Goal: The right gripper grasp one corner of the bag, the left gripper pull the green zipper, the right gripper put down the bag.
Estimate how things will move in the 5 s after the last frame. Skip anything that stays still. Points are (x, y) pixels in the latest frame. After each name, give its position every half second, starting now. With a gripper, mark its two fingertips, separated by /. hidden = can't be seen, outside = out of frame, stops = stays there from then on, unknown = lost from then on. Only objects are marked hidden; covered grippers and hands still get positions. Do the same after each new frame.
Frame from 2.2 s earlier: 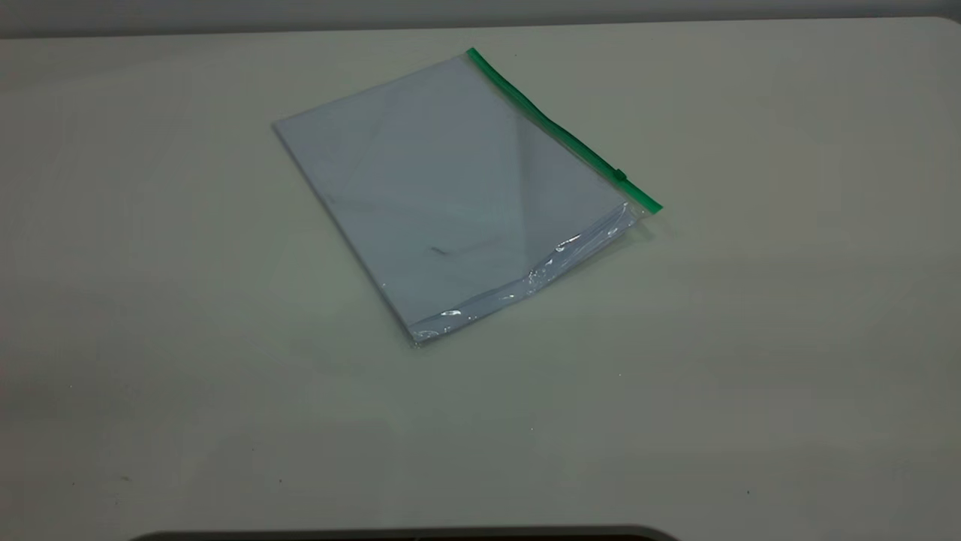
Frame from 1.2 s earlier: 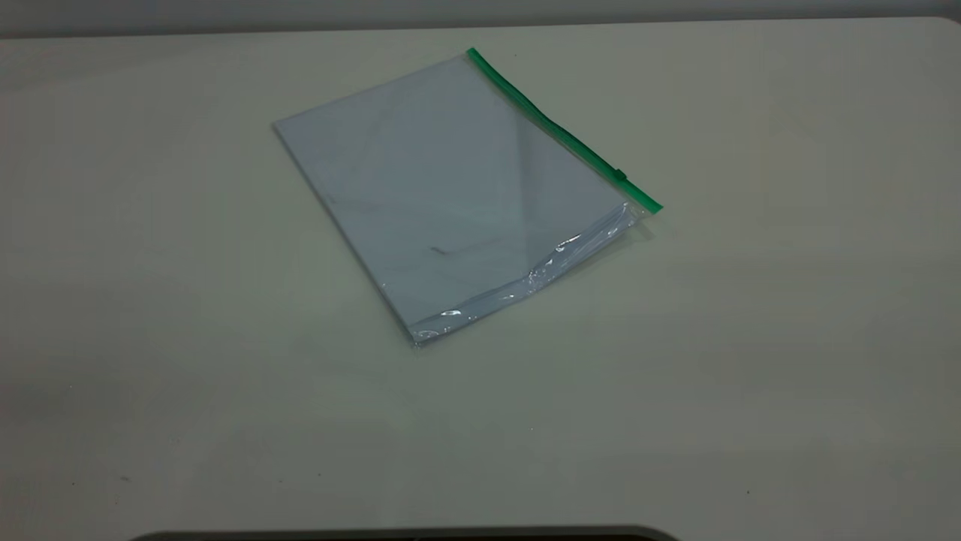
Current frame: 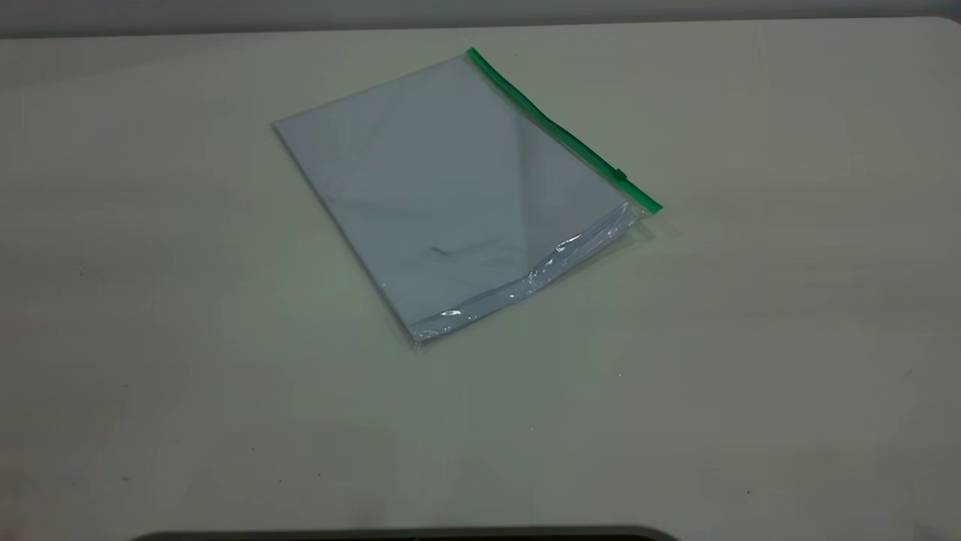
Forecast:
clear plastic bag with green zipper: (456, 189) (456, 189) (456, 189) (456, 189) (456, 189) (453, 197) (448, 245) (448, 233) (429, 204) stops
robot's left gripper: outside outside outside outside outside outside outside outside outside (513, 19)/(526, 40) (542, 30)/(553, 49)
robot's right gripper: outside (847, 18)/(895, 46) (709, 142)/(750, 169) (639, 196)/(670, 221) (588, 211)/(620, 232) (594, 224)/(601, 228) (608, 276)/(610, 276) (608, 147)/(609, 146) (563, 115)/(564, 115) stops

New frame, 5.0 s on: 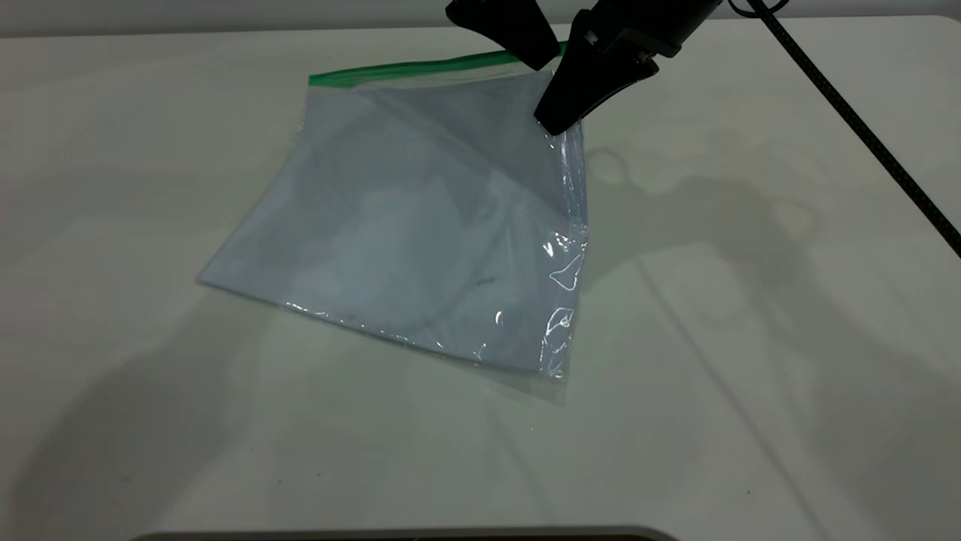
clear plastic bag with green zipper: (423, 209) (424, 209) (443, 206) (462, 202) (483, 197) (510, 184) (523, 174) (541, 168) (556, 177) (553, 224) (553, 224)
robot's left gripper: (542, 30)/(553, 49) (536, 36)/(545, 52) (537, 47)/(539, 50) (533, 32)/(535, 36) (511, 24)/(513, 27) (461, 51)/(463, 54) (399, 85)/(401, 88) (312, 113)/(315, 117) (316, 90)/(323, 95) outside outside
robot's right gripper: (558, 118)/(559, 118) (558, 118)/(559, 118) (562, 113)/(564, 112) (589, 82)/(590, 82) (593, 49)/(594, 49) (615, 19)/(616, 19) (639, 3)/(640, 4) outside outside outside outside

